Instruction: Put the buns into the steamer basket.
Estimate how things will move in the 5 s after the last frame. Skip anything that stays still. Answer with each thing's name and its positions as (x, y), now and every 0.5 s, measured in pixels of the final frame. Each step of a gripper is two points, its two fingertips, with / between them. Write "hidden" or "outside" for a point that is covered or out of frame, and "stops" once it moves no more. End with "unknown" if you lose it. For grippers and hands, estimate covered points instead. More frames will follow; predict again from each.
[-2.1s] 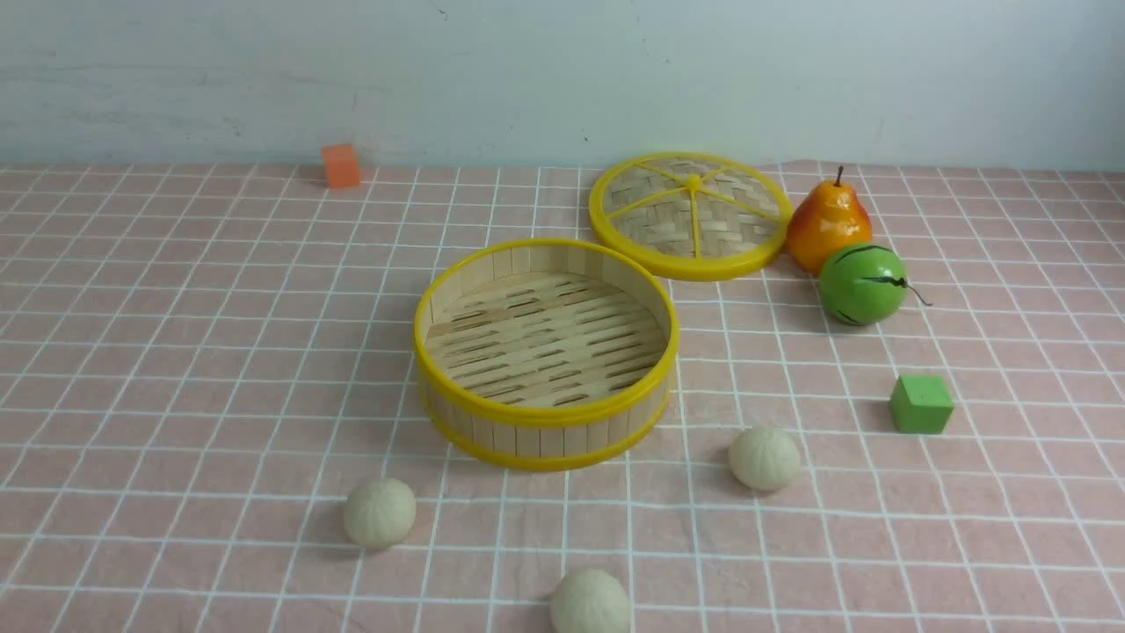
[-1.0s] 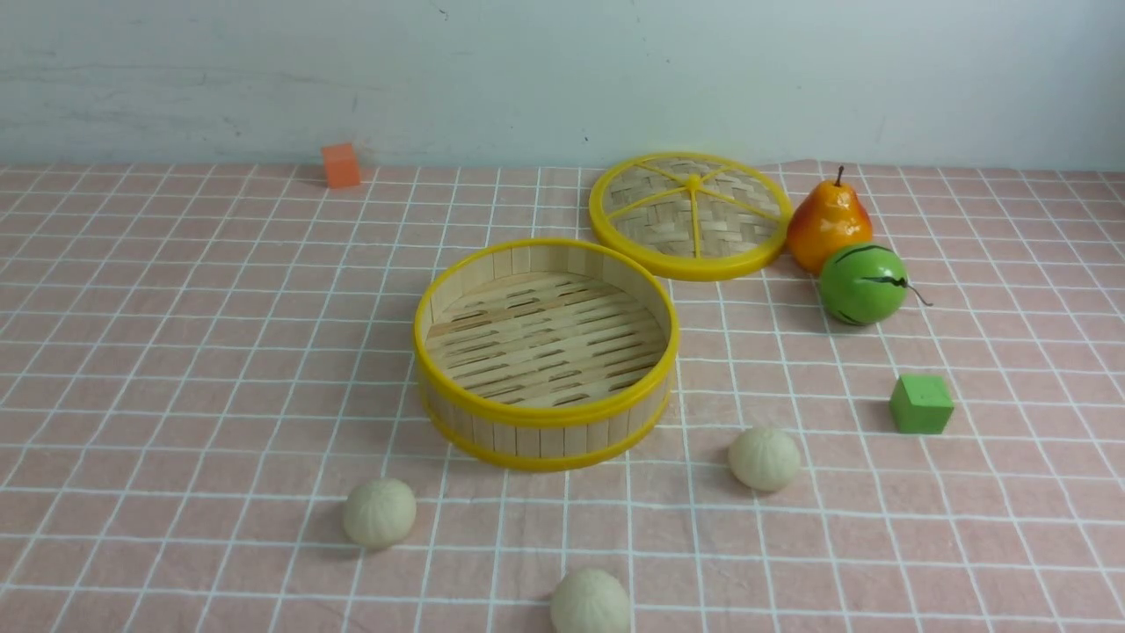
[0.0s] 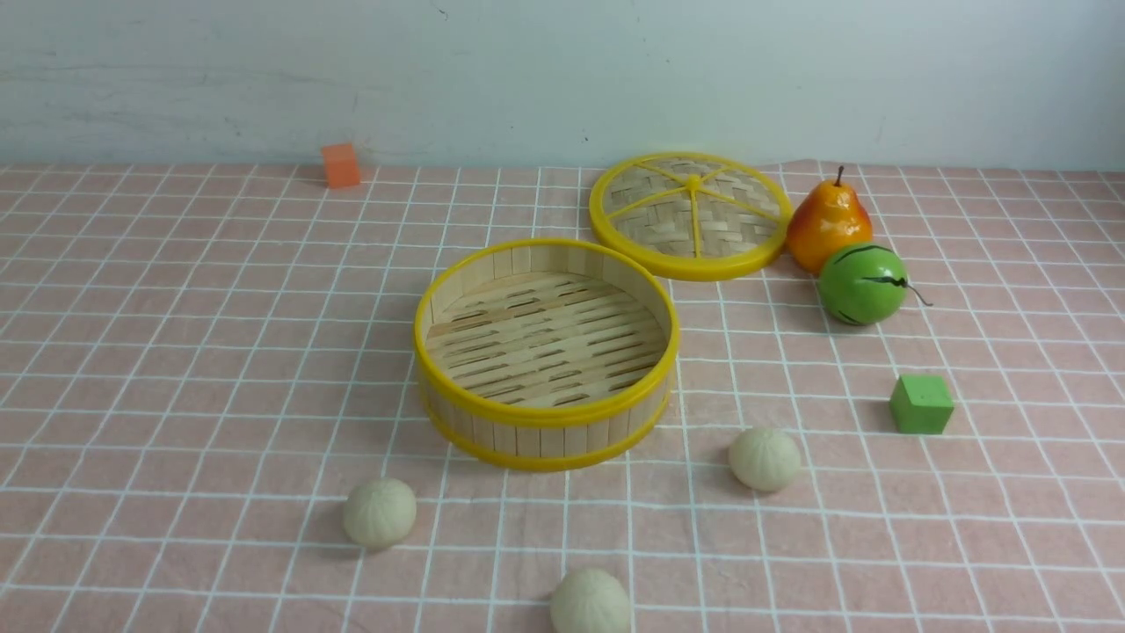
white bun: (380, 512) (380, 512) (380, 512) (380, 512) (380, 512) (379, 513) (391, 460) (442, 358) (490, 334) (497, 346) (497, 346)
robot's left gripper: outside outside outside outside (215, 463)/(215, 463) (338, 483)/(397, 498) (370, 501)/(396, 507) (458, 276)/(460, 276) (487, 339)/(522, 345) (449, 251)/(517, 259) (494, 335)/(575, 358)
robot's right gripper: outside outside outside outside (875, 436)/(876, 435) (814, 524)/(816, 522) (813, 524)/(816, 520) (805, 518)/(808, 514) (813, 538)/(818, 532) (808, 525)/(814, 518) (954, 443)/(962, 432)

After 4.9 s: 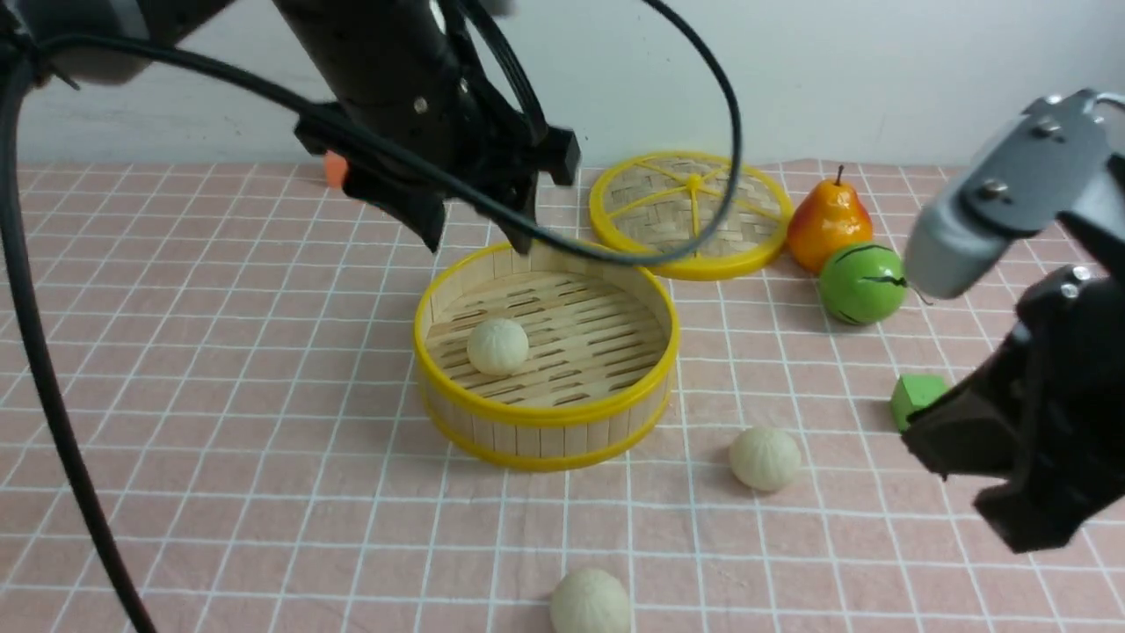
white bun: (591, 605) (591, 605) (590, 594) (579, 501) (547, 321) (556, 359) (557, 376) stops
white bun: (765, 457) (765, 457) (765, 457) (765, 457) (765, 457) (765, 457) (765, 457) (765, 457) (730, 415) (643, 309) (609, 336)
robot's left gripper: (451, 237)/(532, 249) (549, 555)/(625, 593) (582, 589)/(632, 612) (602, 463)/(604, 463) (549, 313)/(552, 314) (543, 364)/(593, 378) (455, 179)/(525, 196) (179, 100)/(214, 104) (22, 568)/(34, 570) outside/(2, 586) outside
robot's right gripper: (913, 450)/(920, 440) (1015, 520)/(1023, 506) (986, 582)/(996, 567) (971, 558)/(982, 542) (1033, 486)/(1051, 474) (1010, 471)/(1030, 463) (905, 348)/(960, 328) (772, 415)/(835, 391) (738, 470)/(784, 451) (665, 311)/(670, 309) (599, 349)/(621, 337)

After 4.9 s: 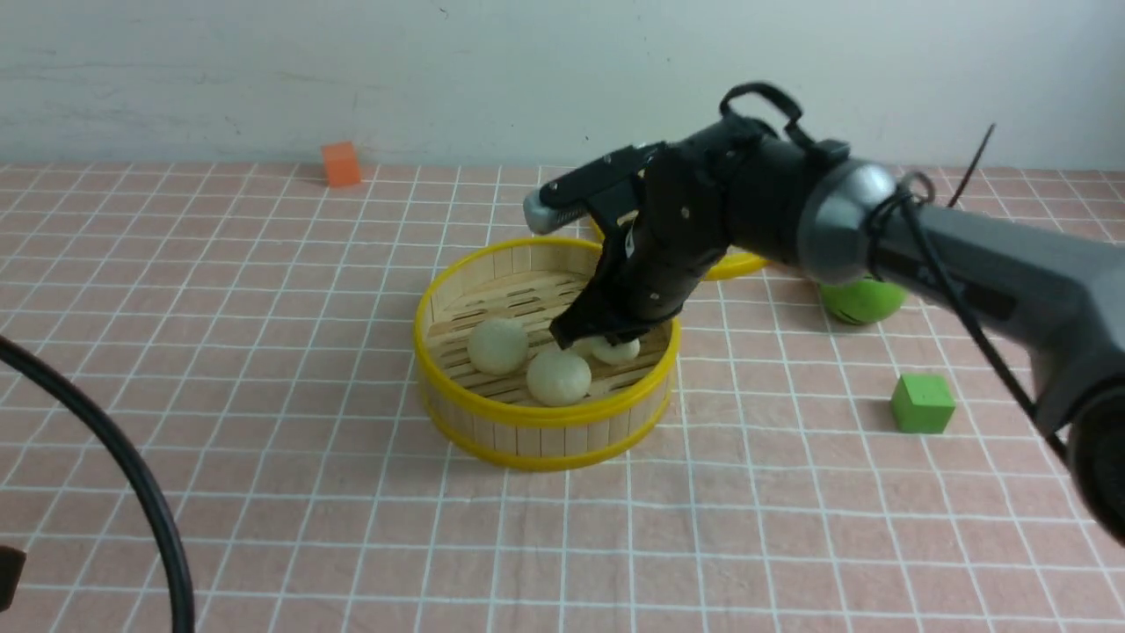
robot's left gripper: outside outside/(1, 546) outside outside stops
robot's right gripper: (606, 331)/(618, 324) (582, 292)/(653, 257) (726, 82)/(746, 72) (982, 23)/(982, 23) outside (1068, 396)/(1070, 394) outside outside outside stops

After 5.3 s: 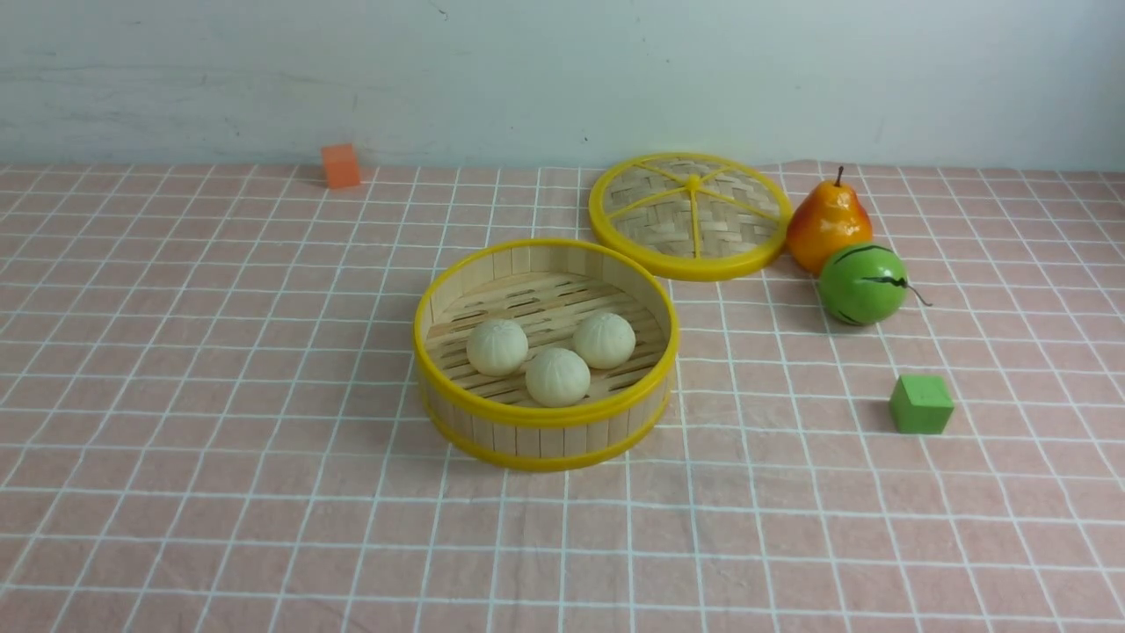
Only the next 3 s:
robot's left gripper: outside (24, 607)/(31, 609) outside outside stops

